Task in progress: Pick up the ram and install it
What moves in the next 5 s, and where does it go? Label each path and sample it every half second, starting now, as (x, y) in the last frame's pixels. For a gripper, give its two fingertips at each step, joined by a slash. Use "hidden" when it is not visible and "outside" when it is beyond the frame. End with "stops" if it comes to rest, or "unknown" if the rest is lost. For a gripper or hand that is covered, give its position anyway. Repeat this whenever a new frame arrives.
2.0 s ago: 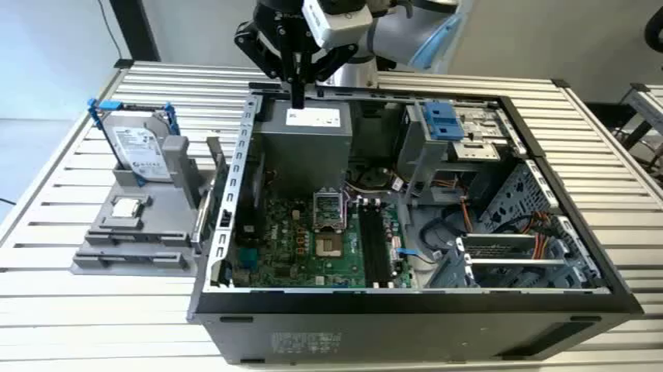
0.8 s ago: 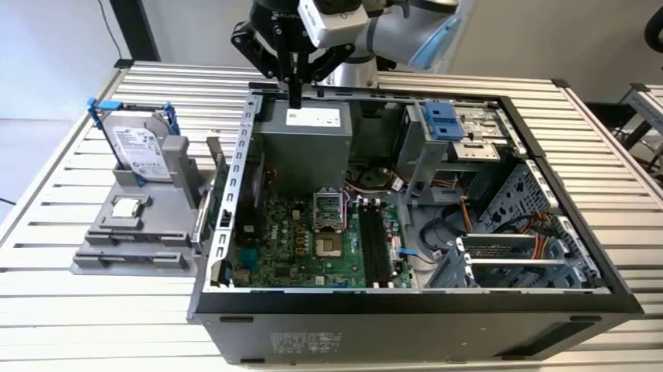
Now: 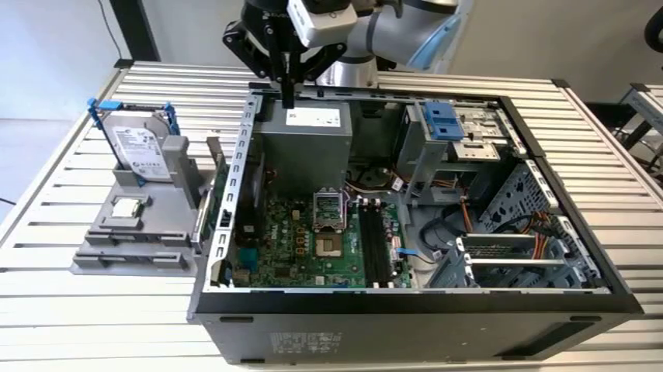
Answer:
gripper: (289, 104)/(289, 104) (283, 104)/(283, 104) (277, 104)/(277, 104) (271, 104)/(271, 104) (264, 104)/(264, 104) (256, 103)/(256, 103) (247, 103)/(247, 103) (238, 102)/(238, 102) (228, 102)/(228, 102) (218, 101)/(218, 101) (208, 101)/(208, 101)

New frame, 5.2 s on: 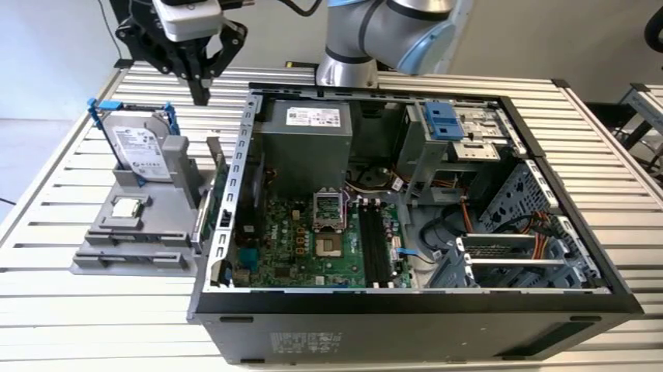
gripper: (205, 101)/(205, 101) (195, 100)/(195, 100) (186, 99)/(186, 99) (176, 99)/(176, 99) (167, 98)/(167, 98) (156, 97)/(156, 97) (146, 97)/(146, 97) (136, 96)/(136, 96) (126, 95)/(126, 95) (117, 94)/(117, 94) (112, 93)/(112, 93)

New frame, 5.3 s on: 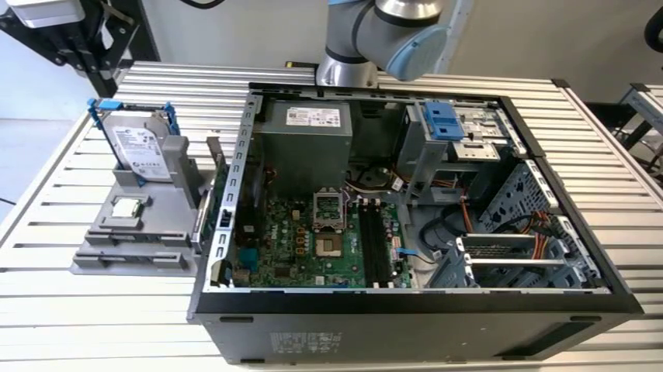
gripper: (110, 92)/(110, 92) (108, 91)/(108, 91) (107, 91)/(107, 91) (105, 94)/(105, 94) (102, 98)/(102, 98) (99, 103)/(99, 103) (94, 109)/(94, 109) (90, 116)/(90, 116) (85, 123)/(85, 123) (81, 130)/(81, 130) (76, 137)/(76, 137)

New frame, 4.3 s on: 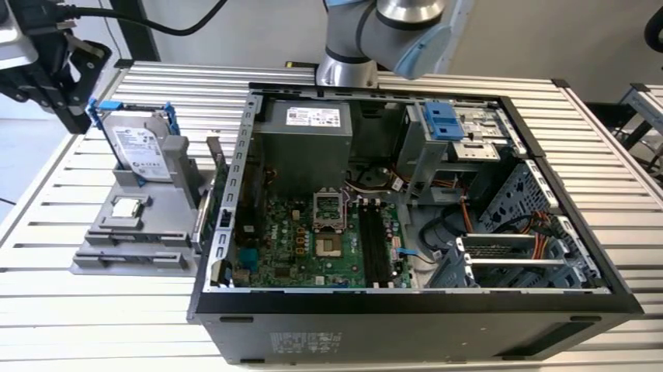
gripper: (82, 127)/(82, 127) (78, 134)/(78, 134) (73, 141)/(73, 141) (69, 147)/(69, 147) (64, 154)/(64, 154) stops

